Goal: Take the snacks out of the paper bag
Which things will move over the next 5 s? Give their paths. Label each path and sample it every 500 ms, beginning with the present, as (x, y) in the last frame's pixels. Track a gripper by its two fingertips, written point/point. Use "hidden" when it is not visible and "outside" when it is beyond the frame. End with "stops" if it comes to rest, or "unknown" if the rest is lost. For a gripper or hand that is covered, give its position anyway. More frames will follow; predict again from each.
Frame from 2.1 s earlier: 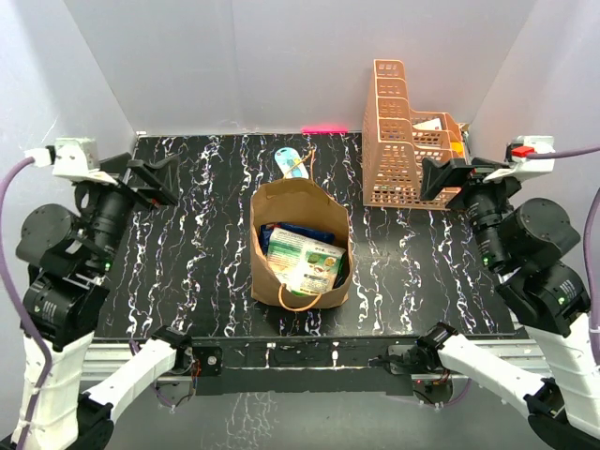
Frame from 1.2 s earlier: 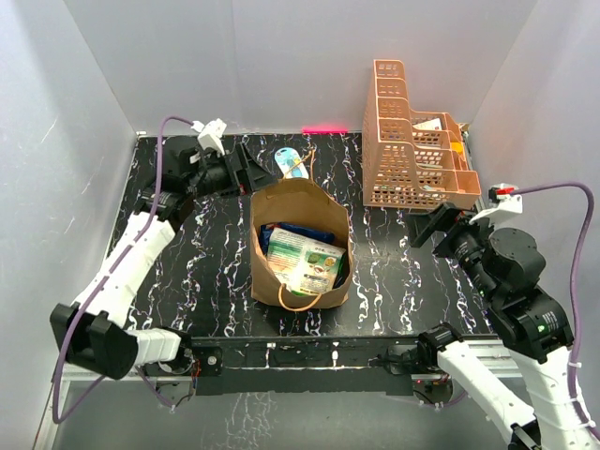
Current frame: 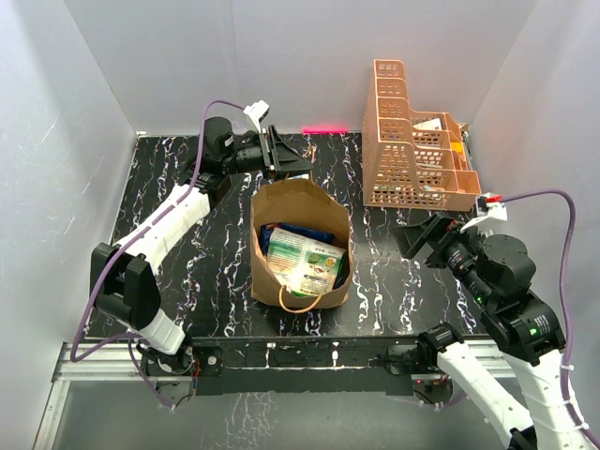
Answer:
brown paper bag: (300, 245) (301, 246) (298, 248) (286, 247) (255, 227) (250, 237) (254, 248) (265, 246) (275, 239) stops
green Chuba cassava chips bag: (304, 263) (304, 265) (300, 266) (288, 258) (253, 227) (246, 230) (248, 240) (258, 241) (268, 235) stops
blue Kettle chips bag: (296, 238) (296, 239) (294, 236) (284, 224) (246, 195) (238, 195) hidden hidden hidden hidden hidden
robot's left gripper: (311, 169)/(314, 166) (314, 159)/(314, 159) (308, 155)/(308, 155) (262, 146)/(262, 146) (218, 135)/(218, 135) (218, 159)/(218, 159) (230, 182)/(230, 182) (257, 192)/(257, 192) (259, 190)/(259, 190) (256, 182)/(256, 182) (255, 185)/(255, 185)
robot's right gripper: (393, 227)/(422, 232) (390, 229)/(419, 232) (347, 234)/(369, 224) (340, 220)/(363, 214) (341, 216)/(364, 211) (300, 251)/(321, 246) (281, 266)/(304, 261) (318, 231)/(349, 230) (324, 218)/(355, 213) (336, 230)/(363, 222) (279, 264)/(306, 249)

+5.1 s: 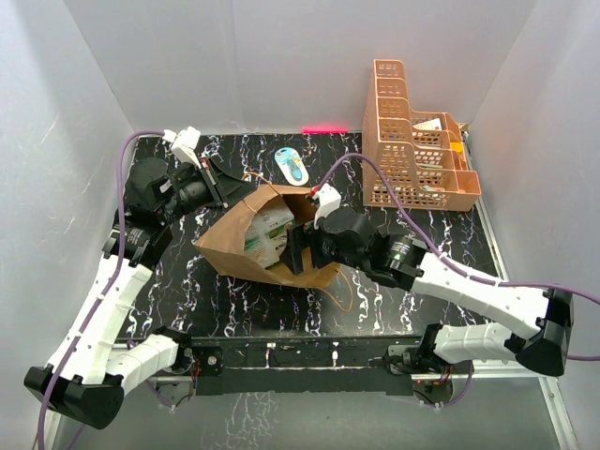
brown paper bag: (274, 240) (272, 239) (269, 236) (266, 230) (263, 227) (260, 222) (255, 220) (253, 216) stops
green Chuba cassava chips bag: (268, 235) (268, 236) (264, 235) (255, 232) (249, 228) (252, 221) (266, 206) (326, 188) (385, 169) (431, 208) (446, 240)
robot's left gripper: (255, 185)/(255, 185) (253, 186)/(253, 186) (253, 186)/(253, 186) (253, 186)/(253, 186) (251, 187)/(251, 187) (248, 187)/(248, 187) (246, 188)/(246, 188) (241, 189)/(241, 189) (231, 187)/(231, 187) (225, 168)/(225, 168) (225, 181)/(225, 181)
robot's right gripper: (281, 257)/(309, 243) (267, 236)/(297, 224) (274, 217)/(304, 212) (252, 230)/(269, 222) (260, 229)/(262, 229) (270, 225)/(271, 224) (280, 207)/(281, 206) (306, 186)/(307, 186) (393, 185)/(394, 185) (424, 216)/(425, 216) (437, 228)/(438, 228)

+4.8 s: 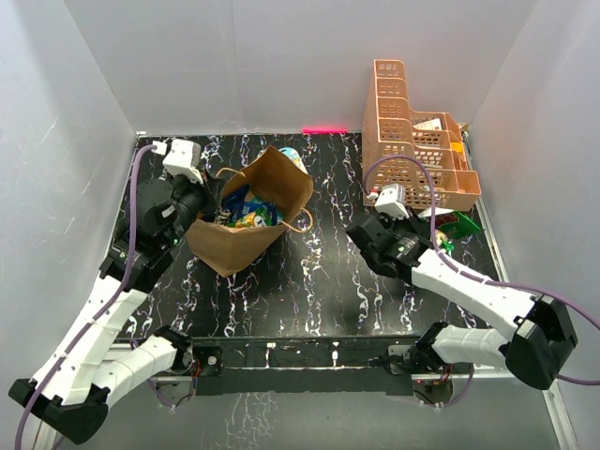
brown paper bag: (249, 212) (253, 212) (251, 212) (250, 211) (253, 213) (262, 221) (268, 232) (266, 234) (265, 249) (263, 255) (267, 262)
green Chuba cassava chips bag: (441, 233) (456, 255) (391, 236) (389, 238) (386, 240) stops
blue Kettle chips bag: (232, 207) (235, 207) (234, 206) (234, 205) (236, 207) (246, 213) (247, 226) (254, 226) (259, 232) (257, 242) (257, 249)
blue Burts chips bag: (258, 211) (257, 210) (255, 208) (254, 207) (257, 211) (262, 218) (256, 230) (259, 231) (257, 238) (253, 248) (251, 255)
yellow-green snack packet: (250, 222) (250, 220) (249, 219) (248, 217) (249, 221) (253, 230) (255, 240) (256, 244) (253, 255) (250, 261) (250, 268)
robot's left gripper: (225, 177)/(225, 177) (226, 189)/(226, 189) (225, 190)/(225, 190) (225, 191)/(225, 191) (227, 189)/(227, 189) (243, 196)/(243, 196) (245, 203)/(245, 203) (258, 198)/(258, 198) (249, 184)/(249, 184) (256, 206)/(256, 206) (261, 209)/(261, 209)
robot's right gripper: (429, 225)/(430, 225) (451, 245)/(452, 245) (354, 268)/(366, 237) (354, 229)/(388, 219) (360, 232)/(391, 241) (367, 255)/(394, 271) (345, 217)/(368, 213) (292, 248)/(305, 240) (242, 294)/(255, 284) (262, 285)/(284, 267) (264, 278)/(274, 248)

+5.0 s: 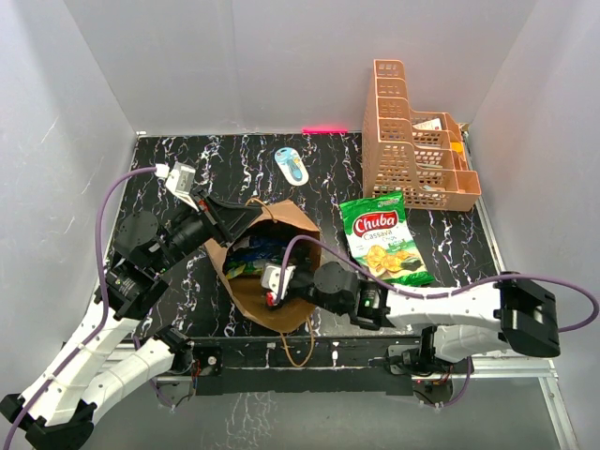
brown paper bag: (267, 262) (268, 263) (268, 259) (269, 257) (268, 255) (267, 250) (264, 243) stops
blue Kettle chips bag: (257, 249) (255, 250) (251, 250) (246, 251) (244, 252) (246, 246) (272, 231) (316, 205) (371, 189) (386, 221) (386, 236)
blue Burts chips bag: (251, 256) (249, 258) (247, 258) hidden hidden hidden hidden (237, 241) stops
yellow-green snack packet: (250, 268) (249, 270) (247, 269) (247, 271) (249, 270) (249, 265) (251, 260) (253, 256) stops
robot's left gripper: (261, 209)/(261, 209) (261, 209)/(261, 209) (261, 209)/(261, 209) (261, 210)/(261, 210) (256, 210)/(256, 210) (245, 202)/(245, 202) (241, 202)/(241, 202) (239, 203)/(239, 203) (238, 204)/(238, 204) stops
robot's right gripper: (263, 276)/(272, 247) (264, 258)/(266, 240) (266, 253)/(269, 232) (260, 251)/(263, 230) (253, 247)/(253, 242) (252, 241)/(253, 238) (274, 236)/(275, 233) (332, 185)/(334, 183) (381, 199)/(383, 198) (392, 216)/(394, 217) (390, 231)/(391, 232)

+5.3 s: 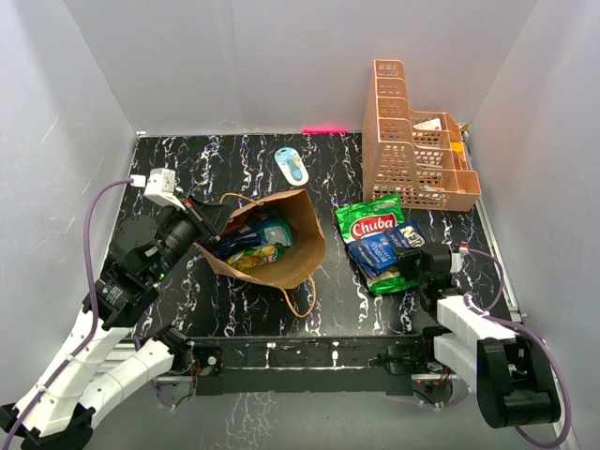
brown paper bag: (266, 241) (267, 242) (270, 249) (273, 254) stops
blue Burts chips bag: (238, 243) (239, 244) (241, 249) (244, 253) (244, 255) (247, 257) (246, 258) (244, 259) (242, 260) (245, 256) (251, 258)
yellow-green snack packet: (254, 257) (254, 258) (256, 261) (257, 265) (256, 266) (255, 270) (255, 271) (255, 272) hidden (253, 270) (255, 274)
robot's left gripper: (234, 204)/(234, 204) (233, 204)/(233, 204) (240, 207)/(240, 207) (257, 219)/(257, 219) (258, 219)/(258, 219) (258, 219)/(258, 219) (258, 219)/(258, 219) (258, 220)/(258, 220) (257, 220)/(257, 220) (247, 215)/(247, 215) (243, 213)/(243, 213)
robot's right gripper: (395, 248)/(395, 251) (398, 236)/(403, 254) (405, 233)/(421, 256) (349, 228)/(365, 216) (291, 296)/(295, 260) (275, 280)/(273, 249) (264, 261)/(263, 242) (258, 249)/(258, 238) (249, 250)/(249, 243) (256, 238)/(256, 237) (267, 243)/(267, 242)

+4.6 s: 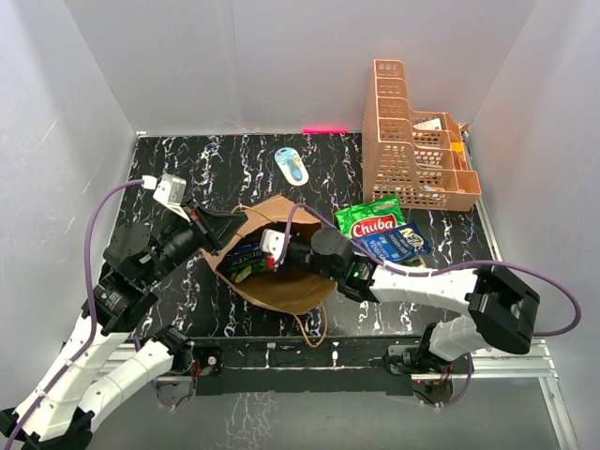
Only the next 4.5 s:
blue Burts chips bag: (246, 255) (253, 259) (250, 259) (238, 256) (239, 255) (245, 256) (238, 254) (246, 256) (254, 260) (280, 266)
robot's left gripper: (246, 214)/(246, 214) (243, 212)/(243, 212) (243, 213)/(243, 213) (244, 213)/(244, 213) (243, 213)/(243, 213) (243, 214)/(243, 214) (242, 215)/(242, 215) (238, 213)/(238, 213) (228, 210)/(228, 210) (227, 209)/(227, 209)
robot's right gripper: (258, 241)/(258, 240) (267, 245)/(268, 242) (258, 264)/(264, 243) (245, 264)/(248, 243) (243, 244)/(252, 223) (252, 245)/(264, 219) (234, 247)/(238, 227) (245, 240)/(245, 239) (265, 243)/(265, 243) (291, 241)/(291, 240)

